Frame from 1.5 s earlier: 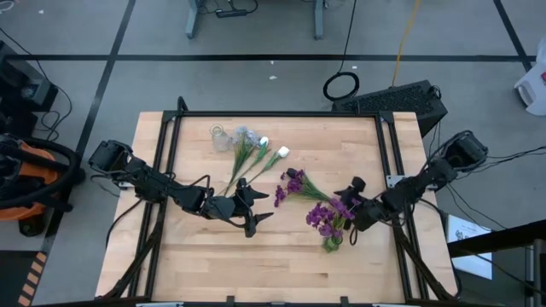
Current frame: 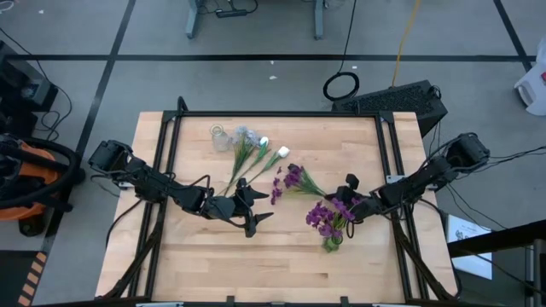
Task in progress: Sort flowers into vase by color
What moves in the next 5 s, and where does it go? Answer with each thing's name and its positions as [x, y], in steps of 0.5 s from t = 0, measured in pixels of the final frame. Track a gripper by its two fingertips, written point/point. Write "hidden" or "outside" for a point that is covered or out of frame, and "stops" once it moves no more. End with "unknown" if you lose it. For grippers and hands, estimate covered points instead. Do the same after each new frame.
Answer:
purple flower bunch: [303, 185] [305, 176] [307, 167] [310, 158] [319, 147] [337, 138] [361, 142] [370, 140] [358, 136] [341, 134] [324, 131]
robot's left gripper: [269, 196]/[273, 214] [269, 196]/[274, 213] [270, 194]/[274, 211] [271, 190]/[277, 206] [274, 182]/[280, 199] [279, 166]/[284, 184] [299, 157]/[302, 176] [327, 154]/[327, 174] [332, 156]/[333, 175] [333, 159]/[333, 176] [333, 162]/[333, 174]
robot's right gripper: [325, 197]/[325, 197] [328, 192]/[328, 192] [331, 187]/[331, 187] [337, 176]/[337, 175] [344, 167]/[344, 167] [351, 164]/[351, 164] [357, 165]/[357, 165] [360, 162]/[360, 162] [355, 154]/[355, 154] [329, 153]/[329, 153] [326, 153]/[326, 153]

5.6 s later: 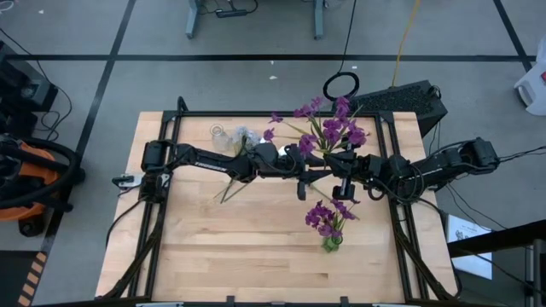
purple flower bunch: [322, 131] [322, 131] [321, 131] [331, 129] [338, 135] [343, 145] [342, 148] [341, 148] [347, 147] [355, 147] [371, 146]
robot's left gripper: [333, 165]/[333, 172] [333, 167]/[333, 174] [333, 170]/[333, 171] [325, 170]/[325, 171] [311, 172]/[311, 173] [304, 174]/[304, 174] [300, 175]/[300, 175] [300, 175]/[300, 175] [300, 171]/[300, 176] [298, 177]/[300, 193] [291, 182]/[295, 199]
robot's right gripper: [325, 153]/[325, 153] [325, 154]/[325, 154] [324, 154]/[324, 154] [321, 158]/[322, 154] [321, 168]/[322, 155] [319, 168]/[319, 152] [318, 168]/[317, 152] [317, 165]/[317, 156] [319, 159]/[319, 159] [331, 159]/[331, 159] [349, 167]/[349, 166]

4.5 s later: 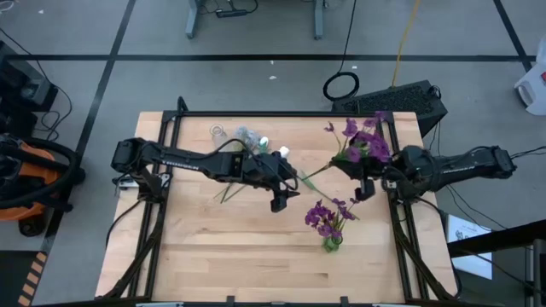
purple flower bunch: [356, 147] [372, 146] [388, 146] [387, 164] [388, 179] [378, 198] [377, 214] [372, 220] [367, 227] [363, 231] [358, 235]
robot's left gripper: [297, 177]/[299, 193] [291, 183]/[295, 200] [288, 192]/[294, 208] [285, 195]/[292, 211] [287, 195]/[294, 210] stops
robot's right gripper: [333, 160]/[333, 159] [350, 167]/[349, 166] [362, 168]/[362, 168] [380, 175]/[380, 175] [374, 203]/[374, 202] [363, 219]/[363, 219] [358, 227]/[358, 226] [355, 230]/[355, 230] [351, 234]/[351, 234] [348, 238]/[349, 236] [346, 241]/[346, 239]

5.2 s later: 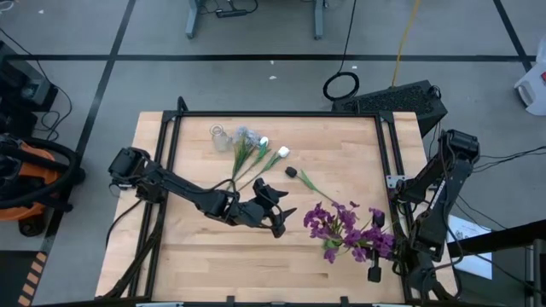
robot's left gripper: [289, 193]/[296, 208] [292, 195]/[300, 210] [293, 195]/[301, 210] [293, 195]/[301, 210] [293, 195]/[300, 211] [293, 198]/[300, 214] [293, 203]/[299, 219] [291, 207]/[297, 223] stops
robot's right gripper: [345, 242]/[345, 239] [345, 242]/[345, 240] [345, 244]/[346, 234] [348, 252]/[348, 234] [354, 238]/[357, 221] [352, 227]/[358, 214] [344, 219]/[351, 208] [338, 208]/[345, 199] [332, 204]/[339, 195] [325, 200]/[332, 191] [324, 198]/[329, 189]

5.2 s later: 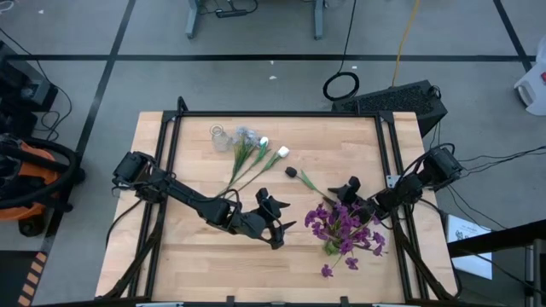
dark purple tulip: [316, 189] [316, 188] [315, 186] [315, 181] [317, 171] [324, 161] [335, 152] [352, 149] [351, 142] [346, 135] [335, 128]
robot's left gripper: [290, 205]/[296, 222] [291, 205]/[296, 222] [291, 205]/[296, 222] [291, 205]/[296, 222] [291, 205]/[296, 222] [290, 203]/[296, 219] [292, 191]/[299, 207] [297, 171]/[306, 186] [310, 163]/[316, 180] [322, 149]/[326, 168] [324, 154]/[326, 173]
robot's right gripper: [323, 198]/[328, 190] [326, 195]/[327, 194] [325, 193]/[325, 193] [323, 191]/[323, 191] [328, 180]/[328, 180] [334, 170]/[334, 170] [343, 163]/[343, 163] [355, 159]/[355, 159] [371, 152]/[371, 152] [369, 144]/[369, 144] [334, 141]/[334, 141]

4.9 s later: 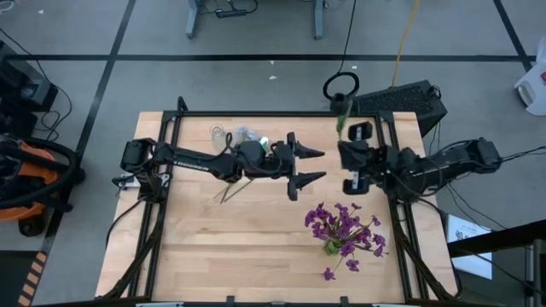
dark purple tulip: [341, 129] [320, 128] [312, 131] [305, 135] [301, 139] [294, 146] stops
robot's left gripper: [324, 154]/[326, 173] [324, 155]/[326, 174] [324, 158]/[325, 176] [323, 164]/[322, 175] [320, 165]/[319, 174] [321, 163]/[319, 171] [320, 165]/[319, 167] [319, 167]/[318, 167] [319, 165]/[319, 167] [320, 164]/[318, 170] [319, 168]/[317, 175]
robot's right gripper: [340, 142]/[340, 142] [321, 141]/[321, 141] [317, 142]/[317, 142] [312, 145]/[312, 145] [309, 149]/[309, 149] [301, 155]/[301, 155] [301, 156]/[301, 156] [304, 155]/[304, 155] [303, 156]/[303, 156] [299, 159]/[299, 159] [304, 156]/[304, 156]

